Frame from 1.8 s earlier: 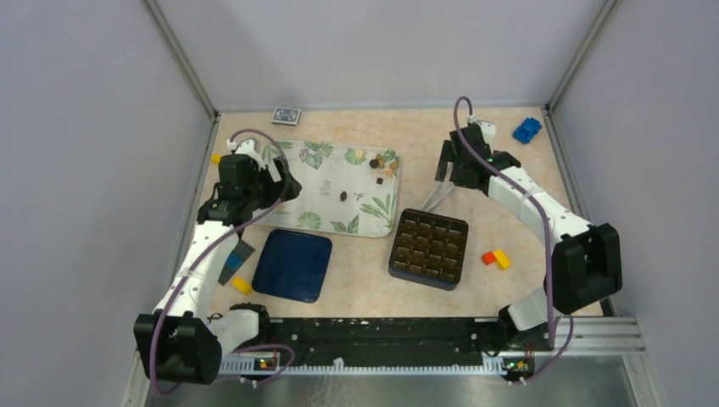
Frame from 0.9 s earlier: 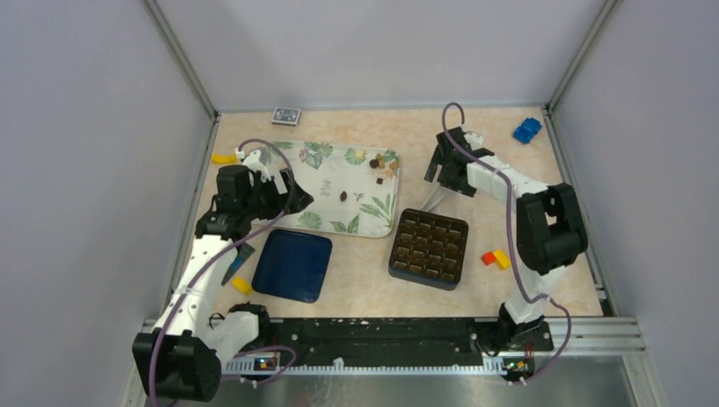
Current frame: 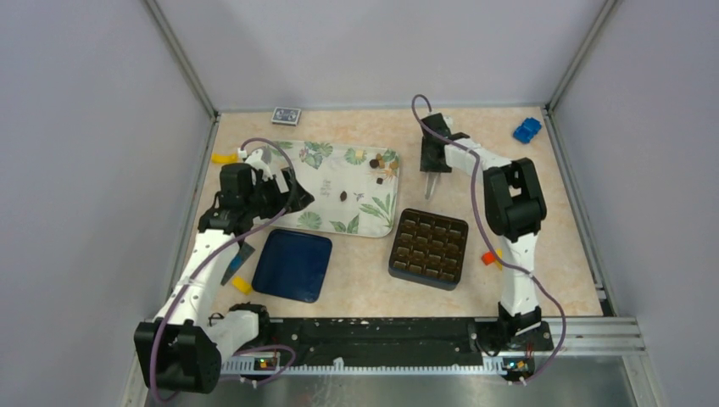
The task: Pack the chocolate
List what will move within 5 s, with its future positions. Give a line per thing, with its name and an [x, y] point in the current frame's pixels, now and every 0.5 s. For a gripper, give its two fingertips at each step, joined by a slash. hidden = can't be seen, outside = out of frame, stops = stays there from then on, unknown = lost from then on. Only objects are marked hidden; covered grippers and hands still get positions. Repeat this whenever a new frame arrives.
metal tongs: [435, 172] [432, 170] [431, 170] [431, 168] [427, 155] [423, 132] [415, 170] [409, 182] [405, 187] stops
robot's right gripper: [428, 170]/[440, 171] [420, 172]/[443, 167] [422, 170]/[441, 170] [421, 164]/[437, 164] [427, 164]/[431, 164] [418, 135]/[424, 134] [408, 183]/[416, 179] [404, 188]/[415, 183] [401, 193]/[411, 188] stops

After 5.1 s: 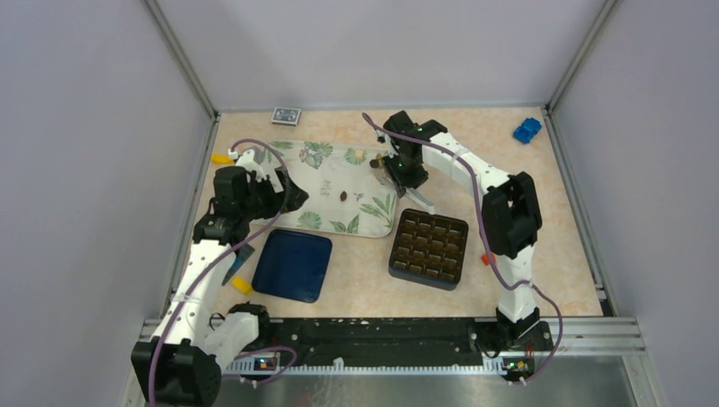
metal tongs: [406, 191] [406, 194] [406, 196] [406, 189] [431, 213] [439, 232] [438, 240] [435, 226] [390, 216] [371, 216] [368, 215]
dark square chocolate: [381, 179] [382, 179] [382, 179] [379, 168] [404, 184] [412, 205] [411, 216] stops
robot's right gripper: [400, 196]/[410, 191] [401, 200]/[410, 195] [402, 201]/[410, 197] [400, 194]/[407, 190] [427, 211]/[435, 209] [435, 239]/[443, 237] [433, 244]/[441, 242] [435, 236]/[439, 235] [380, 206]/[388, 202] [366, 222]/[378, 213] [364, 220]/[372, 214]

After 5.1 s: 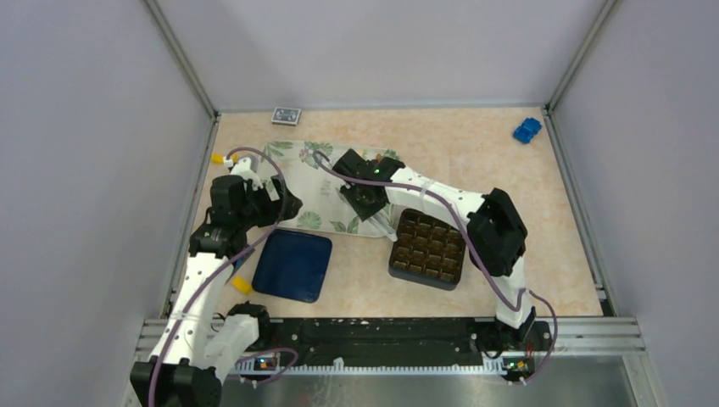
metal tongs: [367, 215] [383, 207] [426, 235] [437, 252] [437, 254] [435, 238] [427, 210] [417, 188] [412, 184] stops
dark oval chocolate: [343, 192] [355, 178] [394, 203] [406, 223] [407, 228] [407, 232] stops
robot's right gripper: [364, 217]/[370, 213] [370, 208]/[377, 204] [423, 239]/[430, 235] [433, 255]/[440, 251] [433, 258]/[441, 253] [435, 253]/[440, 250] [422, 208]/[428, 205] [409, 184]/[418, 182] [404, 186]/[414, 183] stops

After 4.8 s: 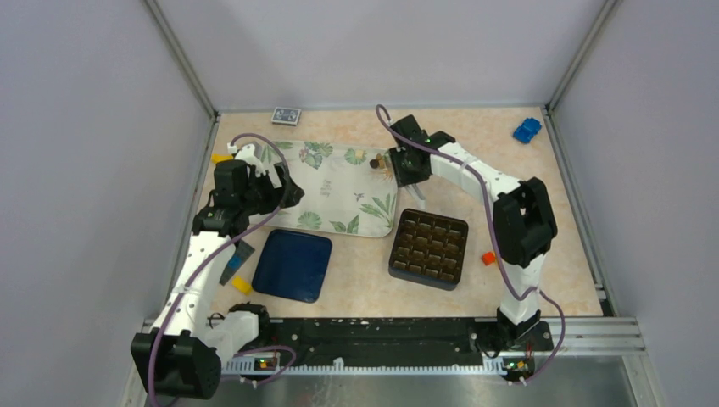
metal tongs: [409, 181] [408, 180] [418, 192] [448, 246] [447, 260] [442, 259] [436, 234] [416, 196] [408, 189] [399, 183] [413, 186]
caramel-coloured chocolate: hidden hidden hidden [408, 218] [406, 236] [401, 240] [403, 250] stops
robot's right gripper: [401, 184]/[411, 182] [401, 185]/[407, 184] [408, 178]/[414, 177] [442, 247]/[449, 244] [441, 264]/[447, 260] [436, 262]/[445, 257] [435, 237]/[439, 235] [405, 196]/[414, 193] [397, 189]/[407, 185] [395, 185]/[402, 182] [404, 184]/[411, 182]

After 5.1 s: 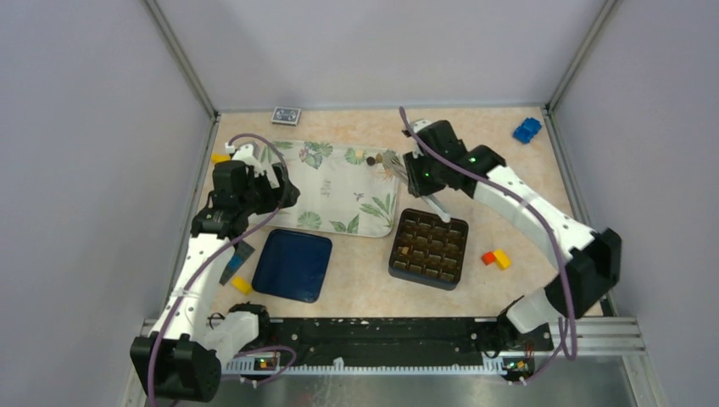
metal tongs: [417, 188] [442, 232] [446, 256] [445, 264] [445, 261] [440, 246] [411, 193] [397, 173] [393, 171] [392, 172] [405, 178]
caramel-coloured chocolate: [389, 162] [403, 209] [403, 238] [401, 249] [401, 255] [401, 265] stops
robot's right gripper: [411, 190]/[419, 187] [435, 235]/[442, 231] [440, 259]/[447, 255] [440, 267]/[446, 263] [439, 267]/[447, 262] [436, 251]/[440, 249] [403, 193]/[411, 190] [393, 181]/[403, 177] [387, 174]/[396, 171] [388, 175]/[395, 173] [392, 171]/[400, 169]

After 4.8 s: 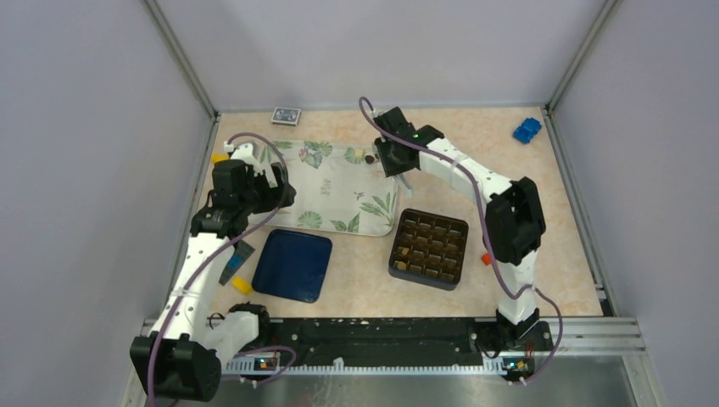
metal tongs: [392, 170] [420, 188] [455, 233] [458, 244] [451, 241] [436, 216] [412, 194] [388, 183] [384, 180] [397, 180] [438, 218]
caramel-coloured chocolate: hidden [394, 160] [430, 209] [431, 225] [426, 232] [423, 237] stops
dark round chocolate: [368, 159] [368, 159] [368, 159] [368, 159] [368, 159] [368, 159] [368, 159] hidden hidden [380, 148] [412, 185]
robot's right gripper: [388, 172]/[396, 170] [415, 189]/[423, 187] [452, 239]/[460, 237] [450, 249]/[458, 246] [446, 250]/[455, 246] [444, 231]/[452, 227] [400, 196]/[408, 194] [383, 186]/[394, 182] [379, 183]/[387, 180] [389, 180]/[398, 177] [436, 221]/[445, 218]

